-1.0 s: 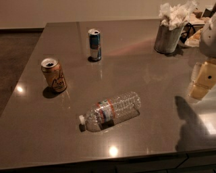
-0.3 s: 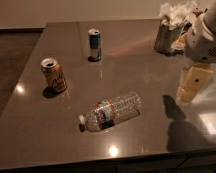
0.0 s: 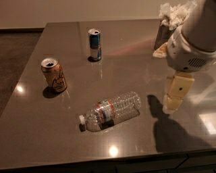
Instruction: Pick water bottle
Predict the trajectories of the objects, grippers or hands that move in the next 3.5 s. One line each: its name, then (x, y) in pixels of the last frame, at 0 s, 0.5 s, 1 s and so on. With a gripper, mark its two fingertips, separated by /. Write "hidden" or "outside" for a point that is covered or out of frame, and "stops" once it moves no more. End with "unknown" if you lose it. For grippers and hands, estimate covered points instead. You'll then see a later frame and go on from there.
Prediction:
clear plastic water bottle: (111, 110) (111, 110) (111, 110) (111, 110) (111, 110) (113, 107) (119, 97) (124, 87)
robot gripper: (168, 112)/(154, 54) (154, 118)/(136, 64) (143, 122)/(123, 72) (136, 129)/(114, 80) (129, 126)/(112, 89) (124, 117)/(114, 94) (129, 108)/(121, 85) (134, 98)/(127, 76)

